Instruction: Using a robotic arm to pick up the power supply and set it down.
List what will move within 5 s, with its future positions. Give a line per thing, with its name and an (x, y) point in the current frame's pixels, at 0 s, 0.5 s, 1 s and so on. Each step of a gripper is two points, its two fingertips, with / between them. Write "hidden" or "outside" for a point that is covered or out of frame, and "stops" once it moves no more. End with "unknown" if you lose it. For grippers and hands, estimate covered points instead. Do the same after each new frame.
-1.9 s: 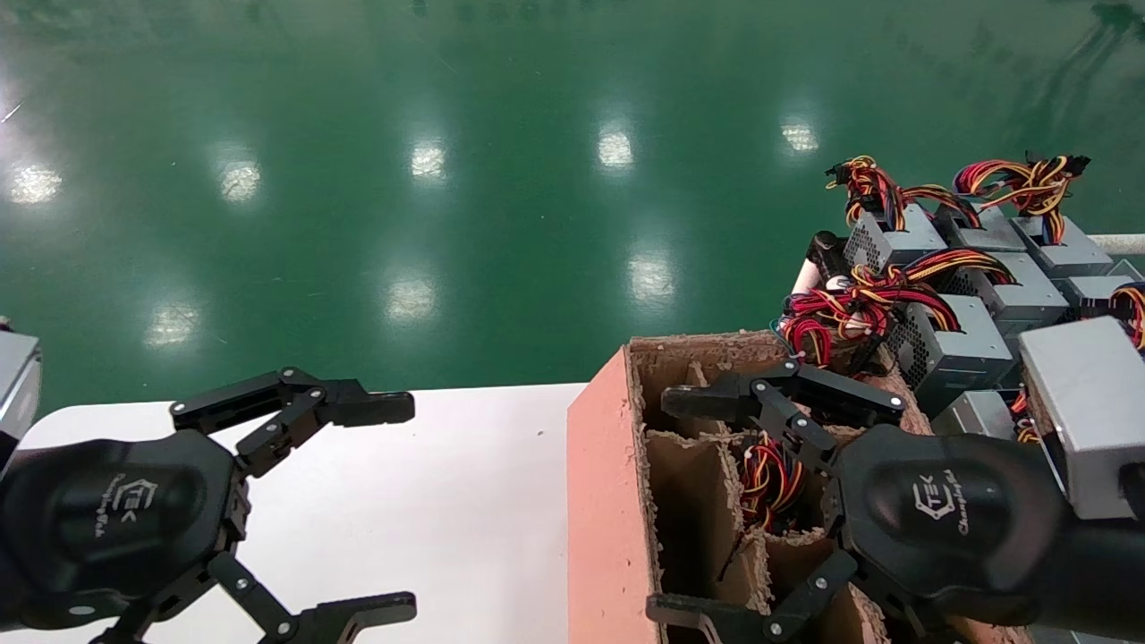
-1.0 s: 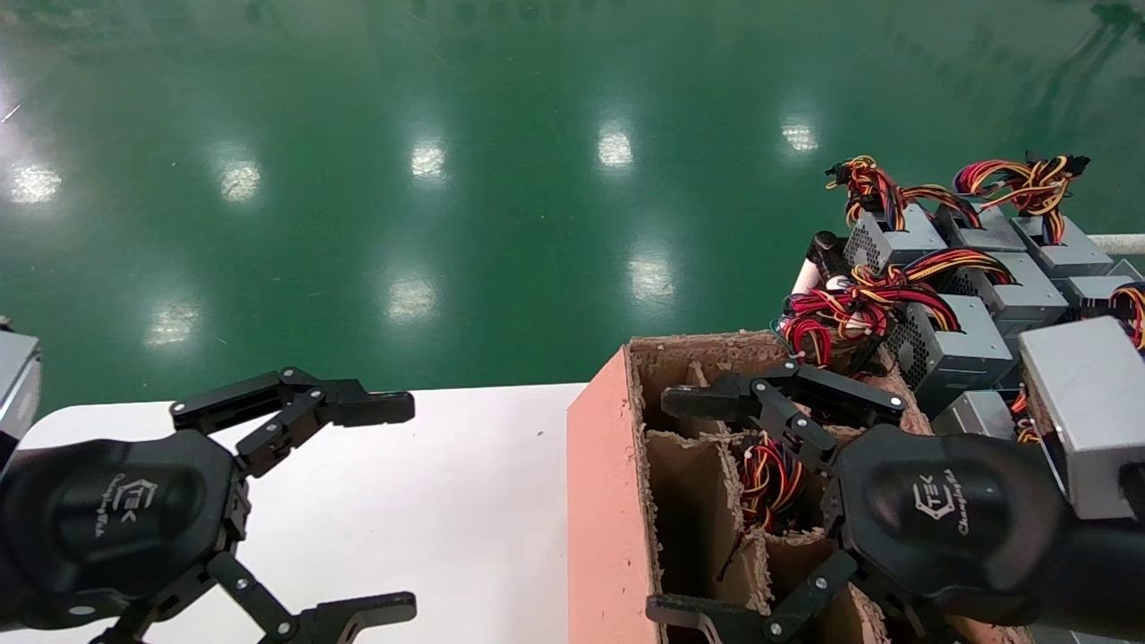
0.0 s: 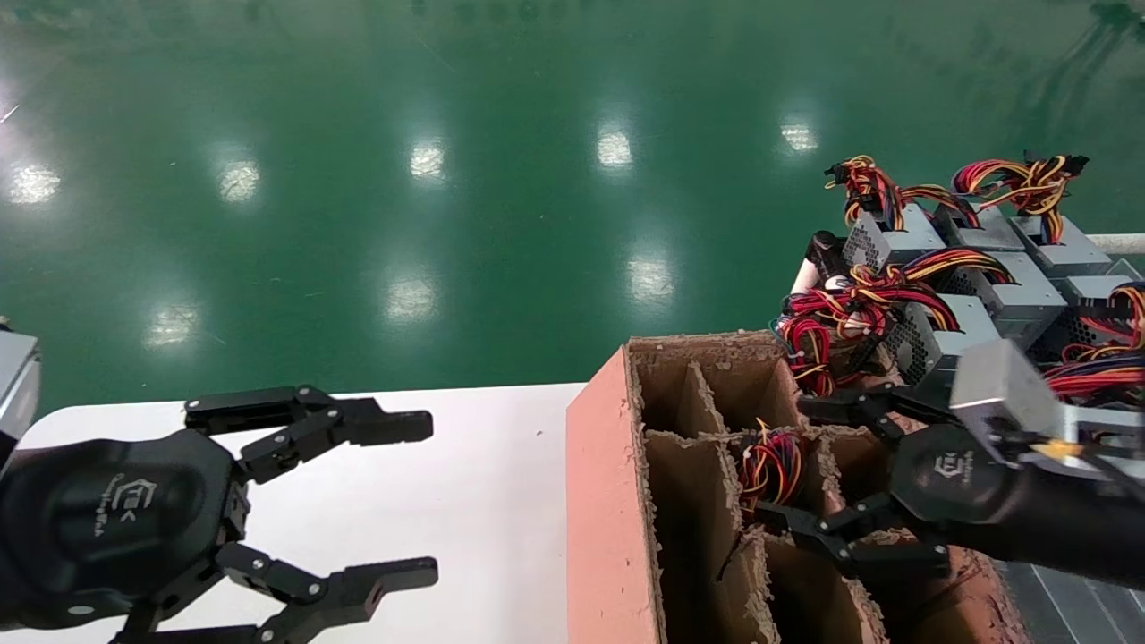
robot's left gripper: (422, 584)/(425, 431) (441, 538)/(441, 464) (446, 508)/(446, 490) stops
robot's right gripper: (757, 520)/(784, 434) (758, 528)/(785, 460) (757, 535)/(777, 486) (754, 516)/(763, 496) (760, 492)/(762, 486) (870, 278)/(872, 272) outside outside outside outside outside

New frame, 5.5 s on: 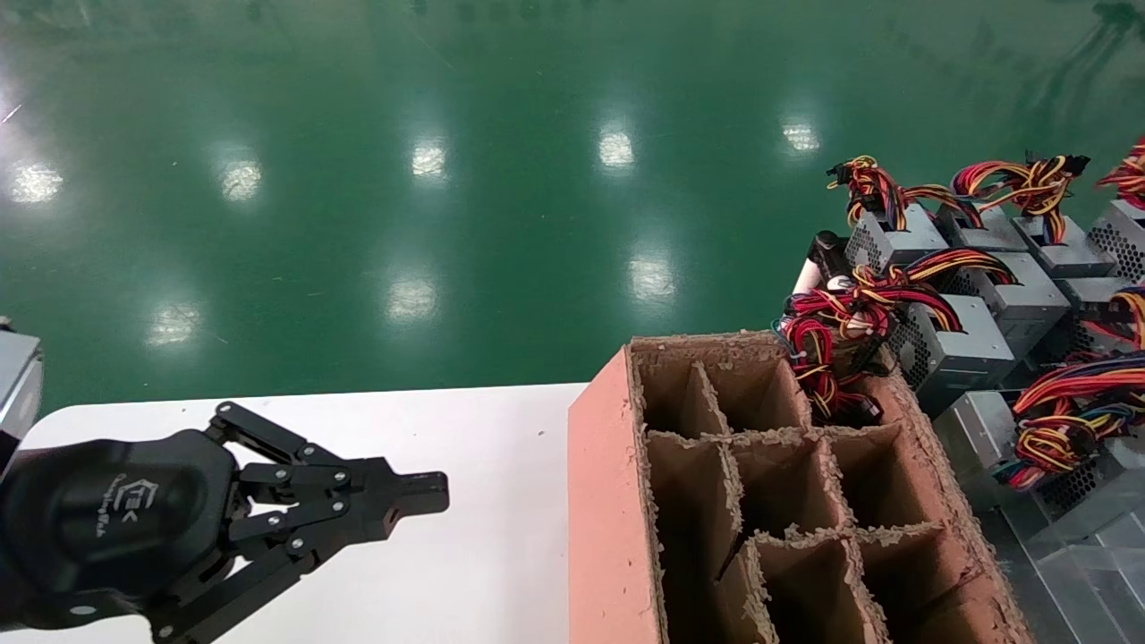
robot's left gripper: (446, 504)/(446, 494) (446, 504)/(446, 494) (446, 504)/(446, 494) (446, 504)/(446, 494) (446, 504)/(446, 494) (446, 510)/(446, 489) (440, 541)/(440, 462) (421, 586)/(424, 429) (408, 606)/(414, 416) stops
robot's right gripper: outside (1122, 177)/(1126, 175) (1139, 192)/(1143, 189) outside (1124, 132)/outside (994, 148)/(1069, 90) (852, 223)/(906, 152) (725, 397)/(751, 294) outside/(659, 482) outside/(661, 475) (664, 635)/(665, 464)

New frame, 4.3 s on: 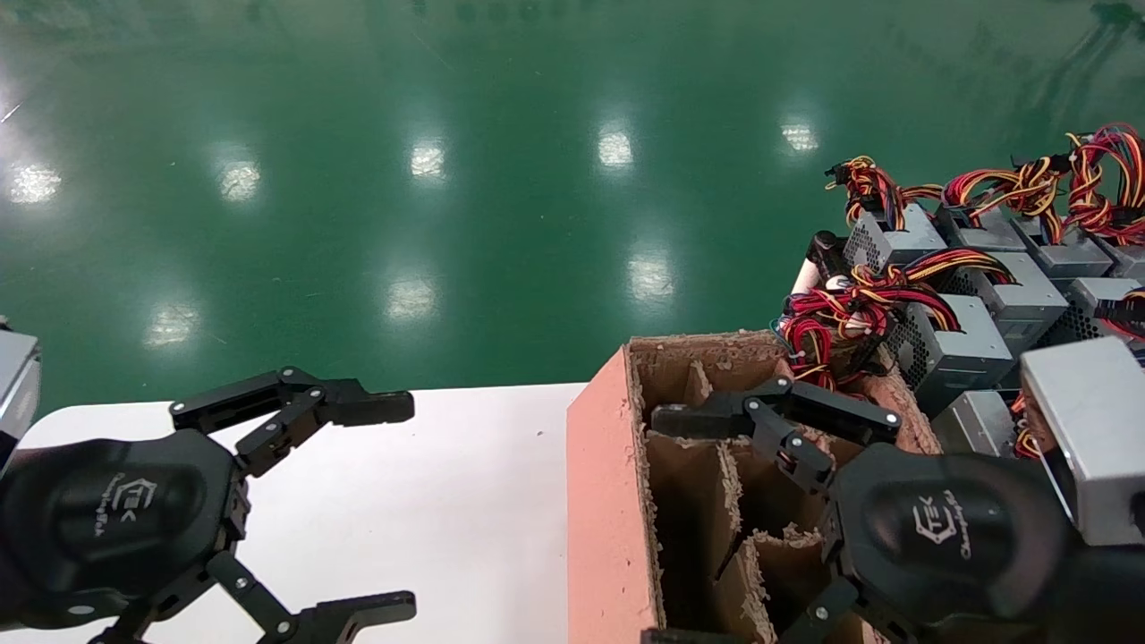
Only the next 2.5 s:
robot's right gripper: outside/(657, 487) (663, 640)/(664, 467) (664, 632)/(666, 461) stops

